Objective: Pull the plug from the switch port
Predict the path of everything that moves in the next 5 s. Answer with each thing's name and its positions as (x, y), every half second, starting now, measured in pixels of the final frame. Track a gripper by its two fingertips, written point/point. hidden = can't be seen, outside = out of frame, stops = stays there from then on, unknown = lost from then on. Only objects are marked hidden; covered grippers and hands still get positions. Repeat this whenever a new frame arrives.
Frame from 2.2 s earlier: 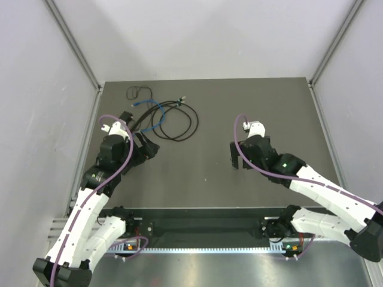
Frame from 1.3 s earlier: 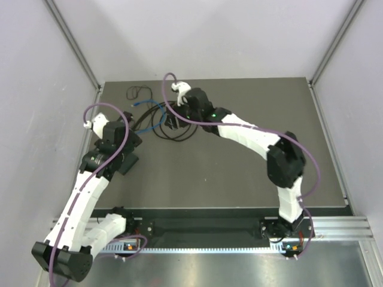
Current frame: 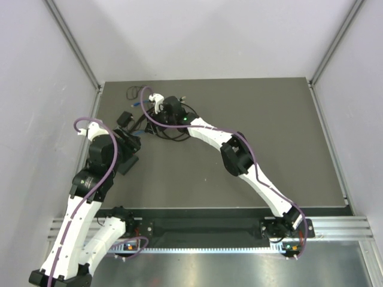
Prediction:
black network switch: (121, 157) (121, 157) (121, 157) (121, 157) (124, 153) (134, 143) (140, 141) (142, 140) (149, 138) (165, 132) (165, 132)
blue ethernet cable: (151, 121) (152, 123) (153, 123) (153, 123) (157, 120) (168, 113) (174, 111) (179, 114) (191, 119) (211, 123) (211, 123)
black ethernet cables: (167, 121) (168, 122) (168, 122) (168, 122) (171, 121) (180, 119) (186, 118) (189, 123) (199, 132) (216, 139) (216, 139)
robot's left gripper: (128, 147)/(139, 138) (128, 147)/(139, 138) (112, 148)/(123, 136) (96, 165)/(101, 156) (103, 157)/(106, 150) (119, 140)/(124, 135) (124, 143)/(130, 137) (127, 142)/(132, 137) (135, 136)/(141, 132) (144, 130)/(152, 125) (150, 139)/(160, 133)
robot's right gripper: (144, 132)/(152, 126) (149, 135)/(155, 130) (153, 128)/(162, 123) (179, 123)/(190, 118) (182, 123)/(193, 119) (180, 123)/(191, 119) (194, 117)/(195, 117) (198, 131)/(198, 131) (199, 160)/(199, 160) (192, 140)/(199, 136) (194, 104)/(205, 102)

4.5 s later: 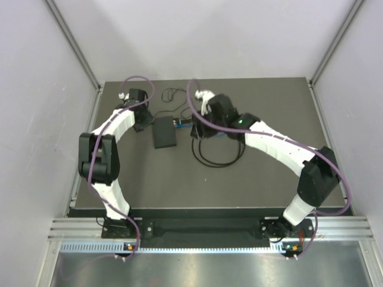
black network switch: (165, 132) (165, 132) (165, 132) (165, 132) (169, 132) (177, 136) (178, 141) (178, 141) (178, 141) (183, 146) (200, 151)
blue ethernet cable: (211, 123) (211, 123) (211, 123) (211, 124) (208, 144) (190, 182) (178, 190) (178, 190) (178, 190) (177, 196) (182, 201)
black ethernet cables: (216, 139) (216, 139) (216, 139) (216, 140) (205, 157) (175, 187) (163, 191) (163, 191) (163, 191) (163, 192) (166, 193)
black power adapter: (124, 117) (124, 117) (124, 117) (124, 116) (125, 116) (125, 116) hidden (125, 116) (125, 116) (126, 116) (140, 120)
robot's left gripper: (143, 129)/(151, 124) (151, 141)/(161, 135) (161, 150)/(166, 147) (164, 154)/(167, 152) (158, 148)/(162, 145) (155, 135)/(159, 133) (141, 134)/(150, 129) (156, 165)/(165, 160) (152, 140)/(152, 140) (161, 143)/(161, 143) (187, 143)/(187, 143)
robot's right gripper: (192, 134)/(200, 130) (195, 105)/(205, 104) (188, 111)/(193, 111) (188, 119)/(191, 119) (196, 130)/(198, 130) (193, 168)/(196, 167) (194, 137)/(207, 133) (176, 127)/(188, 122) (173, 135)/(183, 130) (180, 139)/(190, 134) (199, 145)/(211, 141)

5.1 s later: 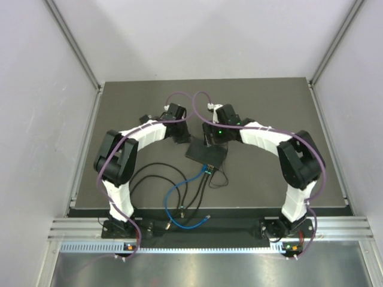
robot's left gripper: (189, 141)/(189, 141) (182, 141)/(187, 140) (187, 163)/(191, 162) (192, 168)/(196, 166) (194, 167)/(200, 164) (188, 163)/(195, 160) (179, 140)/(184, 138) (181, 156)/(187, 154) (195, 163)/(199, 162) (197, 167)/(203, 166) (197, 168)/(204, 164)
robot's right gripper: (205, 143)/(218, 139) (214, 145)/(224, 142) (216, 161)/(222, 160) (213, 160)/(214, 160) (211, 161)/(212, 161) (209, 156)/(211, 156) (217, 152)/(220, 151) (219, 158)/(227, 158) (216, 159)/(222, 159) stops

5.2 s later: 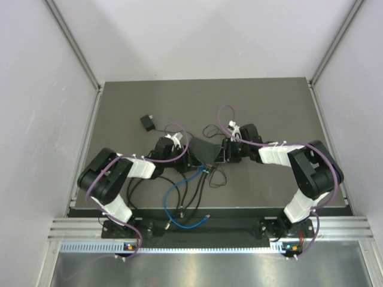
robot's left gripper: (197, 168)/(203, 165) (198, 168)/(202, 164) (200, 168)/(203, 164) (201, 166)/(202, 163) (203, 166)/(204, 162) (202, 165)/(203, 164) (203, 167)/(205, 163) (205, 168)/(207, 164) stops
robot's right gripper: (215, 161)/(221, 161) (220, 155)/(225, 155) (212, 149)/(216, 149) (210, 147)/(212, 147) (208, 145)/(210, 145) (208, 141)/(211, 141) (208, 141)/(215, 141) stops

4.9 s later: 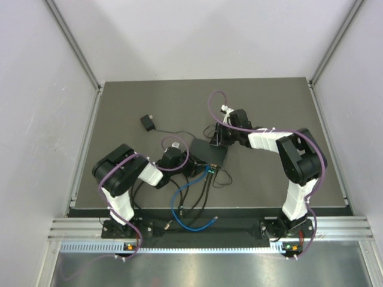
black network switch: (208, 152) (209, 152) (209, 152) (209, 152) (209, 152) (211, 150) (211, 149) (210, 148) (205, 145) stops
blue ethernet cable: (190, 202) (192, 202) (192, 202) (193, 202) (193, 202) (194, 200) (194, 200) (194, 198) (193, 195) stops
robot's left gripper: (206, 167)/(208, 163) (207, 166)/(208, 163) (207, 166)/(208, 163) (207, 165)/(208, 163) (207, 164)/(208, 163) (209, 162)/(210, 161) (209, 162)/(210, 161) (209, 161)/(210, 160) (206, 158)/(206, 157) stops
robot's right gripper: (210, 144)/(215, 143) (210, 143)/(215, 142) (210, 142)/(214, 142) (210, 142)/(214, 142) (209, 142)/(214, 142) (214, 148)/(225, 145) (219, 160)/(224, 158) (217, 163)/(219, 162) (212, 159)/(214, 159) stops

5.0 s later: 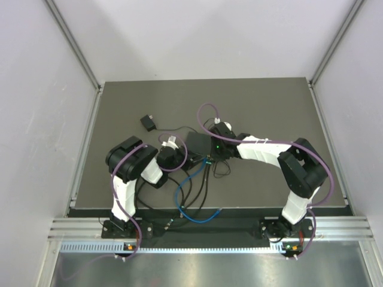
blue ethernet cable: (192, 194) (192, 198) (183, 201) (164, 180) (149, 160) (142, 157) (135, 154) (129, 152) stops
robot's left gripper: (204, 159)/(204, 158) (203, 164)/(203, 163) (178, 161)/(179, 161) (147, 139)/(148, 139) (139, 120)/(140, 119) (125, 119)/(125, 119) (119, 126)/(126, 117) (122, 119)/(132, 109) (182, 150)/(193, 145) (201, 163)/(209, 158) (203, 162)/(209, 157)
robot's right gripper: (211, 158)/(213, 158) (211, 158)/(213, 158) (210, 157)/(212, 157) (210, 157)/(212, 157) (210, 157)/(212, 157) (210, 155)/(213, 155) (209, 155)/(213, 154) (214, 154)/(223, 152) (213, 136)/(219, 135) (210, 139)/(215, 139) (208, 133)/(215, 132)

